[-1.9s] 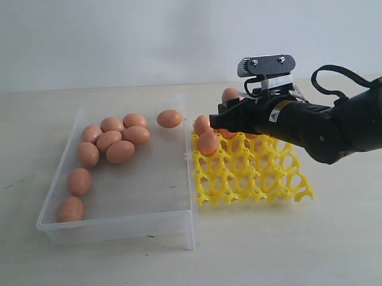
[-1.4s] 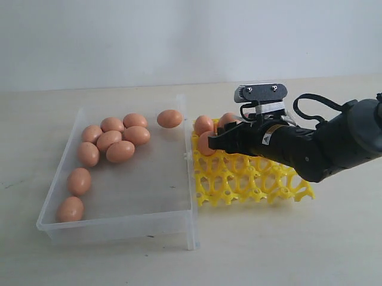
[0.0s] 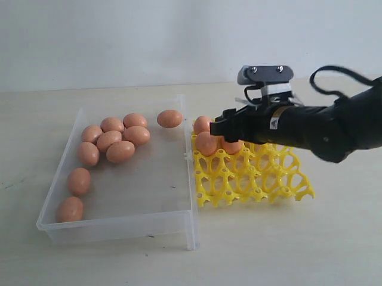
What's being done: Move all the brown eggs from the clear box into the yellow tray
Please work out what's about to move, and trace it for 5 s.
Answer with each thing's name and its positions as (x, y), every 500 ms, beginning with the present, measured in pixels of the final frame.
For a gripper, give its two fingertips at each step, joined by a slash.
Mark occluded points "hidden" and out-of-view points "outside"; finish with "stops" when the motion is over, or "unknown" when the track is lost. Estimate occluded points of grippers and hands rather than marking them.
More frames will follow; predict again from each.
brown egg: (120, 151) (120, 151) (120, 151) (120, 151) (120, 151) (120, 151) (119, 151) (119, 151) (118, 151) (120, 123) (148, 108)
robot's right gripper: (216, 123)/(245, 120) (206, 139)/(237, 134) (109, 143)/(141, 144) (127, 162)/(153, 146) (148, 153)/(148, 124) (122, 169)/(120, 140) (117, 166)/(116, 137) (114, 164)/(112, 137) (121, 169)/(120, 145) (114, 157)/(122, 135) (194, 87)/(218, 73)

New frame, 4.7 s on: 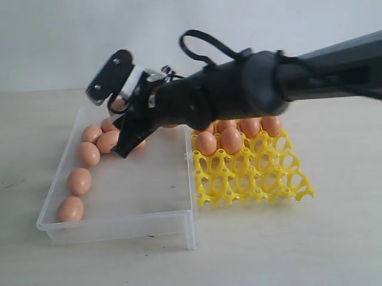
brown egg: (121, 105) (165, 110) (210, 116) (254, 121) hidden hidden (255, 142) (255, 142) (255, 142) hidden hidden
brown egg: (134, 139) (134, 139) (133, 139) (133, 139) (133, 139) (133, 139) (133, 139) (133, 139) (133, 139) (133, 139) (137, 131)
robot's right gripper: (117, 123)/(131, 101) (231, 103)/(256, 95) (245, 133)/(268, 128) (242, 129)/(265, 125) (241, 143)/(264, 140) (239, 143)/(266, 140) (234, 123)/(262, 117) (158, 123)/(186, 113) (117, 125)/(145, 122) (120, 133)/(145, 127) (126, 142)/(147, 134)

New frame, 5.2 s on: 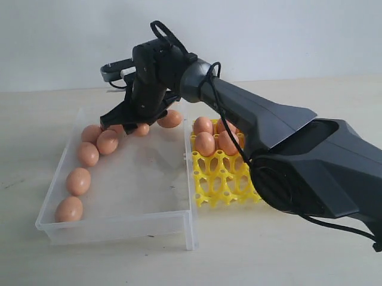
brown egg: (139, 126) (118, 92) (135, 100) (178, 109) (219, 118) (250, 123) (281, 128) (278, 130) (276, 135) (277, 139) hidden
robot's right gripper: (128, 131)/(149, 123) (104, 96)/(127, 86) (99, 115)/(123, 102) (148, 114)/(171, 99) (240, 122)/(265, 110) (279, 126)/(304, 119) (268, 133)/(291, 127) (264, 135)/(287, 129) (262, 139)/(286, 132) (267, 129)/(294, 122) (203, 100)/(232, 92)

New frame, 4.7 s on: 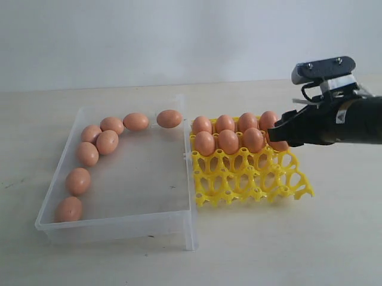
brown egg: (79, 182) (79, 182) (79, 182) (79, 182) (79, 182) (79, 181) (87, 169) (98, 154) hidden hidden (208, 159)
robot's right gripper: (275, 128)/(304, 120) (120, 125)/(150, 118) (52, 168)/(84, 170) (66, 177)/(96, 177) (66, 172)/(96, 171) (63, 177)/(93, 176) (64, 181)/(91, 179) (95, 140)/(120, 132) (187, 121)/(211, 112) (196, 151)/(218, 141) (194, 161)/(215, 149)

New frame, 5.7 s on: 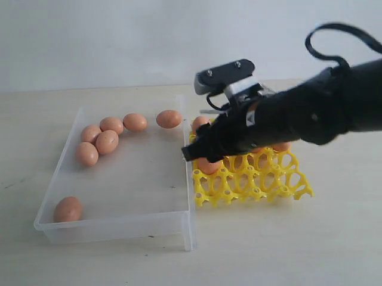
brown egg: (209, 161) (209, 161) (209, 161) (209, 161) (209, 161) (209, 161) (207, 161) (206, 161) (204, 161) stops
brown egg: (68, 211) (68, 211) (68, 211) (68, 211) (67, 211) (67, 211) (65, 211) (62, 210) (60, 210) (71, 203) (99, 190)
clear plastic box: (124, 173) (124, 173) (124, 173) (124, 173) (123, 173) (122, 173) (120, 174) (118, 174) (116, 175) (114, 175) (113, 175)
yellow egg tray: (247, 164) (247, 164) (247, 164) (247, 164) (247, 164) (247, 164) (245, 164) (243, 164) (242, 164) stops
robot's right gripper: (194, 147)/(221, 135) (77, 175)/(111, 172) (51, 198)/(88, 197) (54, 207)/(90, 205) (54, 205)/(89, 203) (47, 210)/(82, 208) (63, 207)/(64, 207) (55, 201)/(62, 201) (36, 194)/(77, 196) (39, 210)/(74, 210) (73, 189)/(102, 185)

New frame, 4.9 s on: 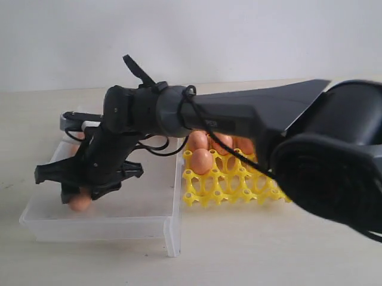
brown egg: (80, 198) (177, 157) (232, 138) (227, 148) (225, 154) (224, 158) stops
robot's right gripper: (58, 202)/(88, 200) (188, 126)/(212, 119) (222, 150)/(242, 139) (218, 159)/(237, 147) (215, 164)/(238, 148) (231, 150)/(259, 132) (169, 108)/(200, 97) (86, 119)/(116, 126) (97, 129)/(124, 137) (95, 131)/(121, 140) (94, 130)/(117, 138)

